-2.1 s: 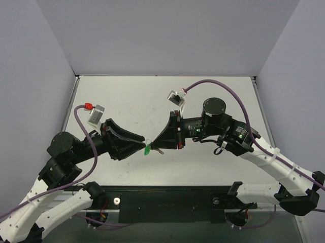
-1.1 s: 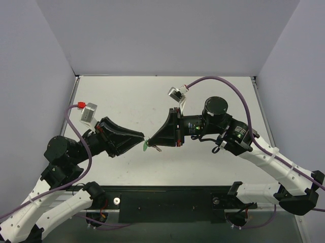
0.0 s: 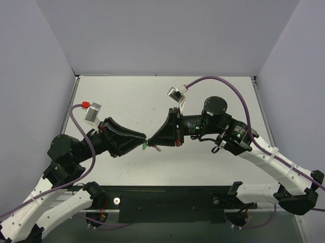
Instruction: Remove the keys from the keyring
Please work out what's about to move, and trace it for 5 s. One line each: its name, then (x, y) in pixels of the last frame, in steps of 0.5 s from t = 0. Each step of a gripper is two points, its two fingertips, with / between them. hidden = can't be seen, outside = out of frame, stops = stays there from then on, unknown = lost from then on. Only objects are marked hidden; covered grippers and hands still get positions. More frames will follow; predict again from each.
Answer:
silver key: (155, 147) (155, 147) (157, 151) (158, 154) (158, 154) (157, 151) (159, 150) (166, 143) (165, 143) (155, 145) (154, 143)
green tag with keyring: (145, 145) (145, 144) (148, 152) (149, 153) (149, 153) (149, 149) (151, 147) (159, 138) (160, 138) (148, 143) (146, 139)
robot's left gripper: (146, 135)/(146, 138) (146, 137)/(146, 137) (148, 143)/(148, 143) (151, 147)/(151, 147) (148, 144)/(150, 152) (135, 130)/(141, 138) (130, 126)/(135, 129) (133, 125)/(139, 128) (135, 125)/(141, 127) (142, 128)/(146, 130) (143, 130)/(146, 133)
robot's right gripper: (148, 142)/(148, 141) (148, 142)/(149, 141) (150, 147)/(151, 146) (152, 150)/(152, 149) (152, 150)/(152, 149) (151, 147)/(152, 146) (152, 146)/(153, 145) (163, 135)/(164, 135) (162, 137)/(164, 137) (151, 140)/(152, 139) (148, 137)/(149, 137)

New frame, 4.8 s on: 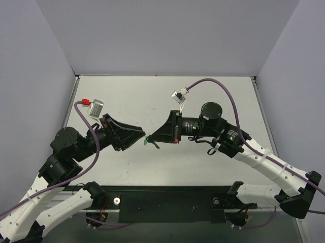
silver key: (154, 143) (153, 143) (153, 144) (156, 148) (156, 151) (155, 150) (155, 143) (155, 145) (153, 145) stops
green tag with keyring: (146, 140) (145, 139) (145, 141) (146, 145) (147, 150) (147, 148) (147, 139) (148, 143) (145, 143) stops
robot's left gripper: (142, 128)/(145, 131) (145, 131)/(146, 133) (146, 131)/(146, 131) (150, 136)/(150, 136) (151, 141)/(151, 141) (145, 133)/(151, 144) (135, 132)/(140, 137) (137, 131)/(139, 135) (142, 133)/(143, 135) (144, 134)/(144, 135) (146, 135)/(146, 135)
robot's right gripper: (149, 137)/(149, 137) (148, 136)/(148, 136) (147, 137)/(148, 137) (150, 143)/(150, 142) (150, 148)/(151, 148) (149, 146)/(150, 146) (149, 138)/(150, 137) (150, 141)/(151, 141) (147, 141)/(148, 140) stops

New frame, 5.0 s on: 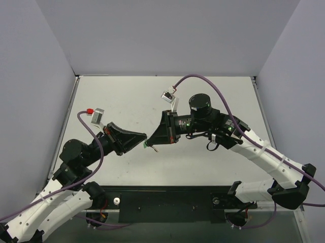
silver key: (153, 147) (156, 152) (157, 155) (155, 152) (155, 147) (159, 142) (162, 141) (163, 143) (161, 141) stops
green tag with keyring: (146, 144) (149, 149) (149, 151) (146, 149) (147, 143) (153, 138) (156, 137) (156, 139) (155, 137) stops
robot's left gripper: (147, 135)/(147, 135) (151, 140)/(151, 140) (153, 144)/(153, 144) (149, 136)/(153, 144) (140, 129)/(144, 135) (139, 128)/(143, 132) (147, 128)/(148, 131) (151, 130)/(151, 134) (153, 132)/(152, 134) stops
robot's right gripper: (147, 143)/(148, 142) (150, 148)/(151, 148) (151, 151)/(152, 151) (148, 147)/(149, 147) (149, 143)/(150, 142) (155, 135)/(156, 135) (162, 140)/(163, 139) (160, 140)/(161, 139) (156, 137)/(157, 136) stops

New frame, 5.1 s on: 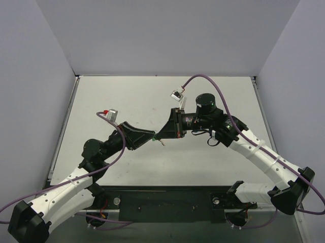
silver key: (160, 141) (160, 142) (161, 142) (164, 147) (166, 148) (170, 142) (179, 133) (180, 128) (173, 118) (165, 120) (153, 121)
green tag with keyring: (154, 137) (153, 138) (154, 136) (157, 141) (158, 147) (153, 151) (144, 146) (119, 143) hidden hidden hidden
robot's left gripper: (154, 132)/(154, 133) (154, 132)/(154, 133) (155, 133)/(155, 133) (158, 137)/(158, 137) (158, 143)/(158, 143) (156, 148)/(156, 148) (144, 142)/(144, 142) (117, 141)/(117, 141) (114, 145)/(114, 145) stops
robot's right gripper: (156, 137)/(157, 136) (156, 137)/(157, 137) (157, 138)/(157, 138) (159, 142)/(160, 142) (161, 146)/(162, 145) (165, 135)/(165, 135) (177, 128)/(178, 128) (177, 124)/(179, 124) (172, 116)/(173, 116) (166, 112)/(172, 111) (171, 116)/(180, 116)

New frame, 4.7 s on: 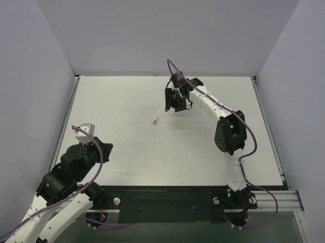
green tag with keyring: hidden hidden hidden hidden (156, 127) (158, 134) stops
robot's left gripper: (111, 145)/(111, 145) (113, 144)/(113, 144) (134, 131)/(134, 131) (151, 113)/(151, 113) (156, 107)/(168, 106) (153, 103)/(167, 102) (134, 125)/(148, 125) (110, 131)/(127, 131) (99, 131)/(115, 128) (91, 129)/(106, 126) (93, 125)/(107, 122)
robot's right gripper: (166, 112)/(175, 112) (175, 119)/(184, 119) (180, 134)/(190, 132) (192, 144)/(206, 143) (195, 146)/(209, 145) (193, 146)/(208, 145) (194, 143)/(210, 142) (197, 134)/(214, 133) (202, 132)/(220, 131) (205, 136)/(222, 135) (210, 138)/(227, 138)

